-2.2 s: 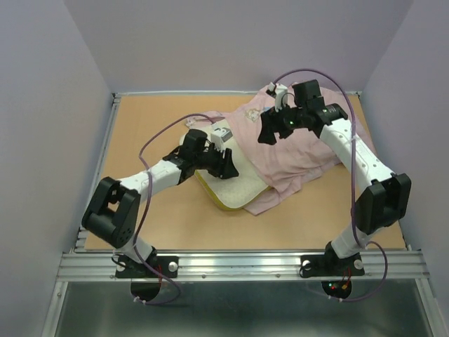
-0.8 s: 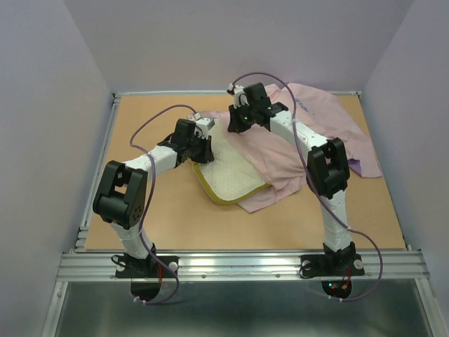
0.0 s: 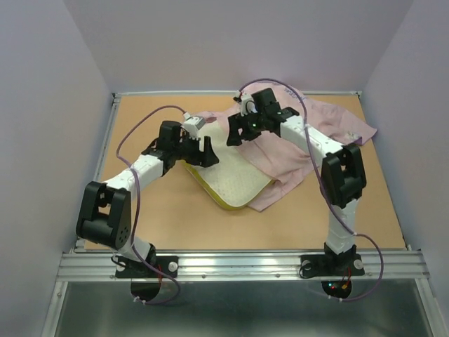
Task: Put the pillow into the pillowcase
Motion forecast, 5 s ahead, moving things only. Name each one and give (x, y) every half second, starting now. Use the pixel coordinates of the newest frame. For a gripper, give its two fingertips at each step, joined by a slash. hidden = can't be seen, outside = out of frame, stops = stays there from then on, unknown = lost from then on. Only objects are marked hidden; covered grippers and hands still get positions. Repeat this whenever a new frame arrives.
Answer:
cream pillow with yellow edge: (244, 155) (243, 153) (243, 150) (245, 146) (252, 143) (265, 138) (253, 146) (253, 146) (272, 171) (279, 179) (279, 179)
pink pillowcase: (284, 137) (283, 135) (282, 132) (283, 129) (290, 132) (305, 141) (303, 150) (303, 150) (291, 148) (283, 147) (283, 147)
robot's left gripper: (206, 156)/(219, 161) (243, 187)/(250, 208) (251, 181)/(251, 181) (253, 173)/(254, 174) (258, 167)/(258, 167) (269, 149)/(270, 150) (246, 172)/(257, 180) (206, 116)/(217, 123) (230, 175)/(233, 181) (226, 166)/(233, 175) (202, 137)/(214, 140)
robot's right gripper: (228, 144)/(240, 137) (290, 150)/(307, 151) (289, 185)/(304, 191) (275, 177)/(286, 184) (274, 177)/(274, 177) (270, 188)/(270, 188) (262, 162)/(273, 157) (267, 164)/(284, 160) (275, 169)/(291, 161) (277, 170)/(292, 153) (252, 186)/(267, 171)

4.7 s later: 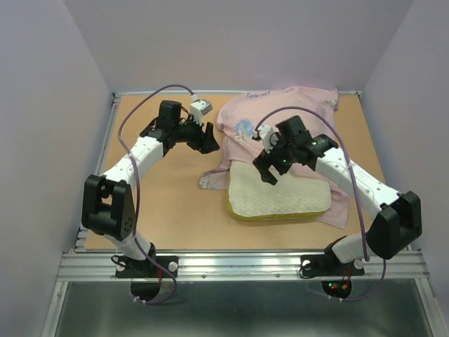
cream pillow with yellow edge: (279, 179) (279, 179) (282, 177) (283, 174) (284, 175) (284, 176) (273, 173) (270, 175) (260, 159) (254, 148) (255, 148)
pink pillowcase: (283, 147) (283, 147) (281, 151) (281, 152) (278, 151) (275, 150) (247, 150) (240, 151) (230, 146) (223, 142) (225, 141)
robot's left gripper: (210, 141)/(220, 148) (207, 134)/(218, 136) (224, 132)/(231, 134) (223, 149)/(232, 149) (231, 144)/(234, 143) (225, 168)/(225, 168) (215, 178)/(219, 181) (208, 143)/(217, 150) (200, 143)/(208, 148) (199, 139)/(214, 147) (202, 162)/(206, 164)
robot's right gripper: (262, 179)/(276, 161) (260, 181)/(260, 181) (265, 173)/(265, 173) (269, 169)/(269, 169) (269, 172)/(269, 172) (271, 173)/(271, 173) (267, 169)/(270, 168) (279, 173)/(296, 167) (266, 158)/(281, 155) (277, 159)/(294, 163) (273, 175)/(283, 179)

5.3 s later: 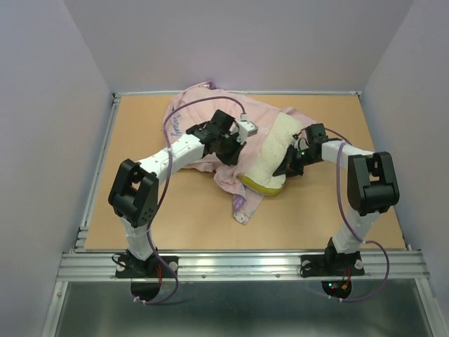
cream pillow with yellow edge: (255, 149) (255, 150) (255, 150) (251, 150) (245, 151) (251, 148) (261, 144) (261, 146) (261, 148) (259, 150) (259, 155)
pink pillowcase: (227, 140) (221, 140) (216, 142) (209, 151) (200, 150) (207, 147) (234, 139) (235, 142) (233, 144) (228, 144) (220, 151)
robot's left gripper: (238, 164)/(238, 164) (244, 171)/(244, 171) (256, 180)/(256, 180) (268, 162)/(268, 162) (208, 149)/(217, 158) (185, 152)/(195, 157) (194, 130)/(207, 139) (222, 155)/(222, 155) (221, 156)/(226, 162) (219, 79)/(237, 90) (229, 124)/(240, 131)
robot's right gripper: (273, 176)/(273, 176) (270, 174)/(271, 175) (268, 175)/(269, 175) (267, 171)/(267, 171) (262, 171)/(262, 171) (270, 169)/(271, 169) (278, 169)/(279, 170) (276, 170)/(277, 171) (275, 173)/(276, 173) (278, 164)/(293, 170) (287, 155)/(303, 163)

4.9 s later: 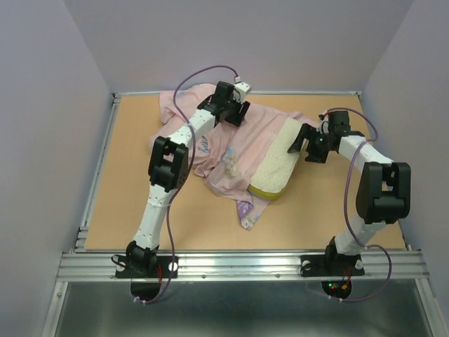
cream pillow with yellow edge: (258, 152) (261, 167) (260, 171) (259, 171) (253, 168) (250, 169) (250, 173) (250, 173) (248, 170) (247, 172) (246, 163)
pink pillowcase: (224, 145) (210, 170) (210, 174) (209, 173) (206, 165) (206, 164) (209, 166) (217, 166) (205, 161) (211, 161) (211, 158)
robot's left gripper: (231, 114)/(242, 121) (216, 139)/(230, 147) (218, 115)/(233, 121) (234, 130)/(235, 130) (284, 135)/(284, 135) (225, 108)/(238, 115) (232, 127)/(235, 129) (278, 137)/(278, 137) (250, 129)/(258, 135) (185, 150)/(197, 156) (210, 159)/(215, 161)
robot's right gripper: (288, 151)/(305, 160) (284, 165)/(288, 168) (283, 152)/(297, 160) (281, 159)/(282, 159) (279, 162)/(279, 162) (277, 164)/(277, 164) (277, 165)/(277, 165) (277, 168)/(277, 168) (277, 166)/(277, 166) (274, 166)/(286, 173) (271, 184)/(274, 187)

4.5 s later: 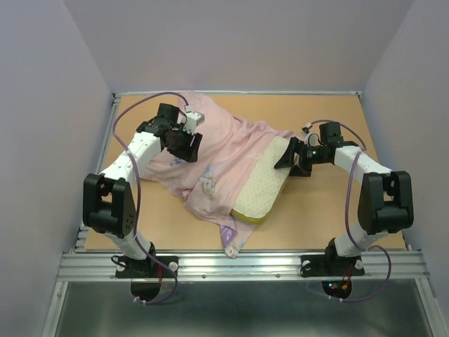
cream pillow with yellow edge: (247, 172) (246, 163) (246, 155) (245, 157) (241, 160) (237, 164) (237, 164) (235, 161) (238, 156) stops
pink pillowcase: (211, 161) (211, 158) (210, 154) (209, 154) (200, 164) (192, 172) (185, 173) (183, 172) (188, 171) (188, 172) (202, 167)
robot's left gripper: (185, 154)/(196, 160) (215, 157)/(218, 159) (191, 126)/(206, 134) (188, 180)/(201, 192) (246, 194)/(246, 194) (228, 155)/(238, 175) (251, 146)/(270, 159) (257, 167)/(258, 167) (260, 147)/(260, 147) (258, 154)/(258, 154) (243, 154)/(243, 155)
robot's right gripper: (274, 167)/(286, 175) (271, 183)/(273, 185) (270, 161)/(281, 171) (265, 179)/(273, 187) (263, 176)/(263, 176) (259, 170)/(265, 178) (295, 153)/(306, 165) (298, 165)/(310, 177) (277, 172)/(289, 180) (260, 169)/(260, 169) (325, 161)/(325, 161)

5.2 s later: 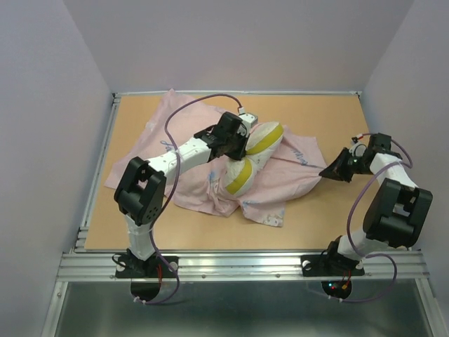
cream pillow with yellow edge: (238, 154) (241, 163) (242, 168) (238, 161) (242, 167) (244, 169) (244, 169) (244, 169) (244, 169) (245, 171) (251, 177)
pink pillowcase: (211, 163) (207, 160) (204, 157) (202, 157) (203, 158) (204, 159) (204, 159) (204, 159) (204, 159) (205, 159) (214, 162)
robot's left gripper: (241, 154)/(242, 155) (251, 157)/(263, 171) (272, 153)/(274, 156) (246, 131)/(249, 135) (256, 114)/(261, 120) (261, 133)/(266, 139) (265, 133)/(269, 139) (265, 133)/(270, 140) (264, 135)/(268, 140) (273, 139)/(273, 139) (309, 169)/(309, 169)
robot's right gripper: (321, 175)/(321, 175) (310, 178)/(310, 178) (306, 177)/(306, 177) stops

